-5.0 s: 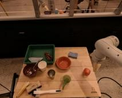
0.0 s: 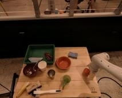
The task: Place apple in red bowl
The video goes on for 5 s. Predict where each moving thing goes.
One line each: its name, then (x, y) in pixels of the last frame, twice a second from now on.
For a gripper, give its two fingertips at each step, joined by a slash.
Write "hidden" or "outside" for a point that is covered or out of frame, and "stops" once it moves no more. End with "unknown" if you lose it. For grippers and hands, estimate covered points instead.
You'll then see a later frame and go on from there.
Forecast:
red apple: (87, 72) (85, 71) (82, 70) (80, 68) (78, 67) (76, 66) (74, 65) (72, 64) (70, 63) (68, 61) (66, 60)
robot's right gripper: (89, 78)/(86, 66) (89, 78)/(86, 66) (89, 78)/(86, 67) (88, 76)/(87, 70) (87, 71)/(86, 70) (84, 68)/(84, 66) (79, 64)/(79, 63) (74, 62)/(74, 61) (72, 61)/(72, 60) (70, 60)/(69, 59) (68, 59)/(67, 59)

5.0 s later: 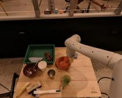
robot's right gripper: (68, 59)/(67, 59) (67, 59)/(67, 58) (66, 59)/(66, 58) (66, 60)/(66, 59) (66, 60)/(65, 59) (66, 60)/(65, 59) stops

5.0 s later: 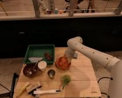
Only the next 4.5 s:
robot's right gripper: (65, 60)/(64, 59) (65, 60)/(64, 59) (65, 60)/(64, 60) (66, 61)/(64, 59) (66, 61)/(63, 59) (65, 61)/(63, 59) (65, 61)/(63, 59) (65, 61)/(63, 59) (65, 61)/(63, 59) (66, 62)/(62, 57)

